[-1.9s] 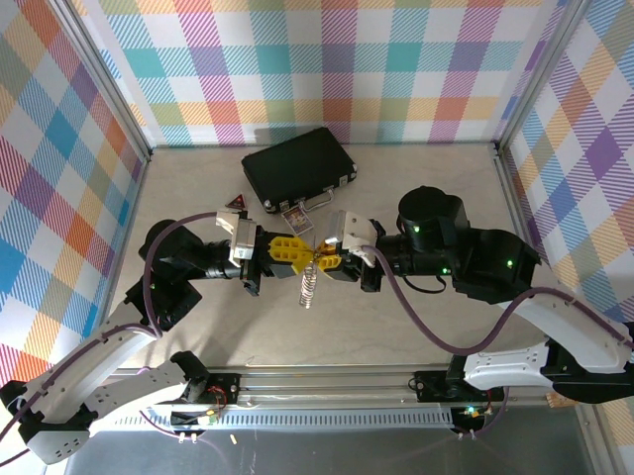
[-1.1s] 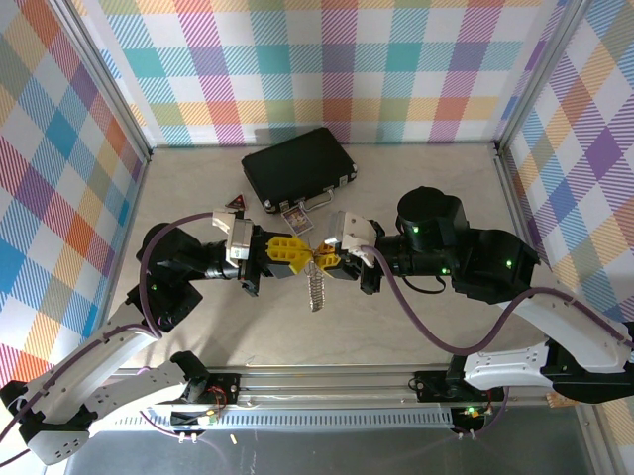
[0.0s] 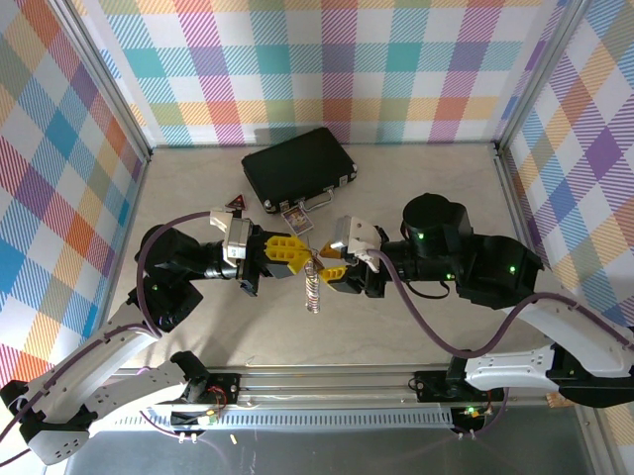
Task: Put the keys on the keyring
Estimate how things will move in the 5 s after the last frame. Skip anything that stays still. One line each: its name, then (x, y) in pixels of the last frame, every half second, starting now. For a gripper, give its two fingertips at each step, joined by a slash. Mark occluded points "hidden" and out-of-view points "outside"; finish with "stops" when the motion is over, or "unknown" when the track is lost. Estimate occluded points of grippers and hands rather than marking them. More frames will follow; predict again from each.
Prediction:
metal plate with keyrings: (311, 277) (312, 275) (314, 272) (314, 273) (316, 276) (316, 278) (316, 277) (318, 275) (326, 270) (332, 245) (329, 231)
key with red tag: (317, 261) (318, 259) (322, 257) (324, 255) (326, 254) (325, 256) (328, 254) (329, 253) hidden hidden hidden
robot's left gripper: (310, 252)/(310, 253) (309, 252)/(309, 253) (309, 251)/(309, 252) (311, 251)/(311, 252) (313, 253)/(313, 254) (317, 257)/(317, 258) (316, 256)/(316, 257) (315, 258)/(315, 259) (314, 259)/(318, 277) (291, 245)/(310, 280) (276, 241)/(304, 265)
robot's right gripper: (319, 273)/(321, 256) (315, 268)/(316, 260) (319, 262)/(320, 261) (322, 260)/(322, 259) (325, 259)/(325, 258) (322, 262)/(322, 261) (328, 258)/(328, 257) (334, 253)/(334, 252) (332, 245)/(332, 244) (340, 225)/(341, 224) (341, 212)/(341, 212)

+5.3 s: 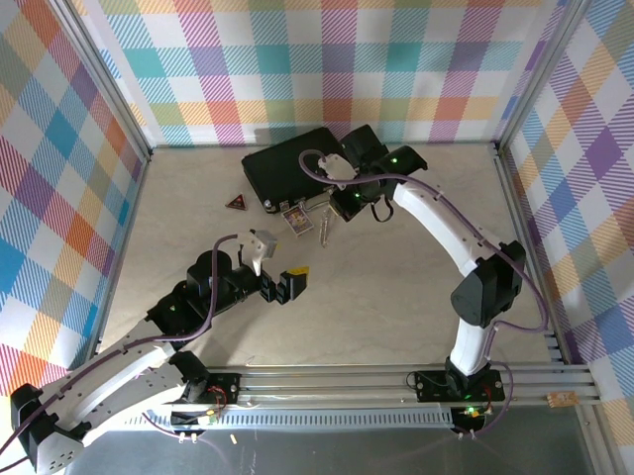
metal plate with keyrings: (327, 225) (325, 224) (329, 239) (334, 255) (335, 261) (337, 266) (338, 271) (339, 274) (340, 276) stops
key with red tag: hidden (335, 217) (338, 238) (342, 260) (347, 275) (352, 289) (356, 302) (357, 307) (358, 310) (359, 313) (360, 316)
robot's right gripper: (336, 207)/(337, 206) (331, 213)/(332, 213) (333, 231)/(333, 231) (341, 254)/(341, 254) (347, 272)/(348, 271) (351, 285)/(351, 285) (354, 300)/(354, 299) (355, 304)/(356, 303) (357, 307)/(357, 307) (358, 310)/(359, 310) (359, 313)/(360, 313)

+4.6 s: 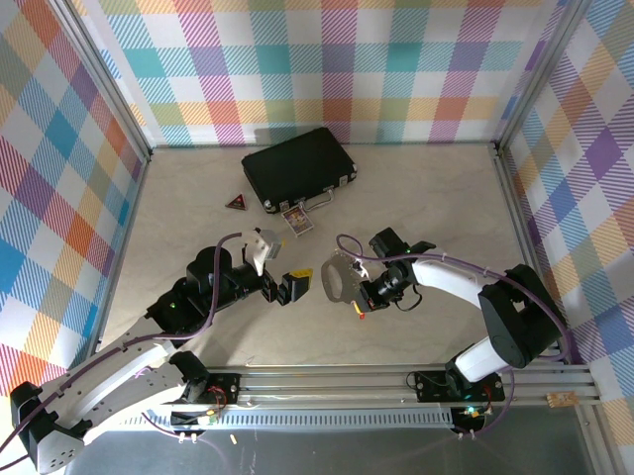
robot's left gripper: (286, 243)/(311, 270) (286, 243)/(311, 270) (286, 242)/(312, 268) (293, 246)/(318, 270) (298, 245)/(324, 268) (284, 239)/(313, 259) (258, 237)/(293, 254) (223, 237)/(262, 244) (195, 246)/(234, 243) (180, 252)/(218, 244) (183, 254)/(219, 245)
robot's right gripper: (358, 310)/(359, 310) (360, 314)/(360, 314) (359, 317)/(360, 317) (359, 323)/(362, 323) (359, 320)/(367, 320) (362, 310)/(379, 307) (368, 293)/(399, 286) (391, 268)/(427, 264) (418, 251)/(457, 254) (435, 251)/(474, 256) (431, 255)/(468, 258)

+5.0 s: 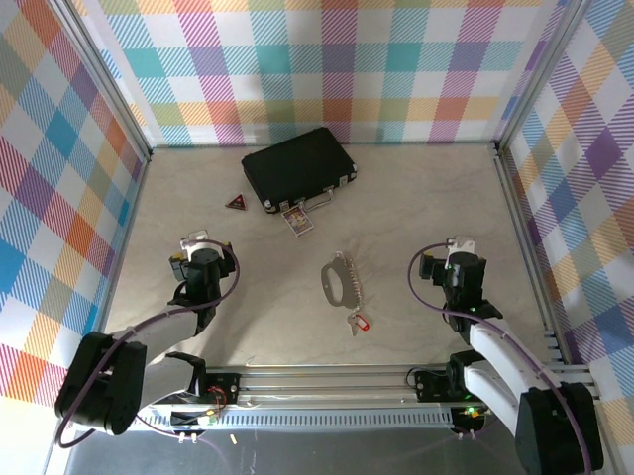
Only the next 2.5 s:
robot's left gripper: (183, 254)/(219, 245) (189, 243)/(224, 236) (194, 237)/(229, 232) stops
robot's right gripper: (431, 255)/(468, 258) (429, 247)/(465, 250) (432, 236)/(467, 240) (428, 231)/(462, 235) (423, 227)/(456, 230) (423, 227)/(456, 230)

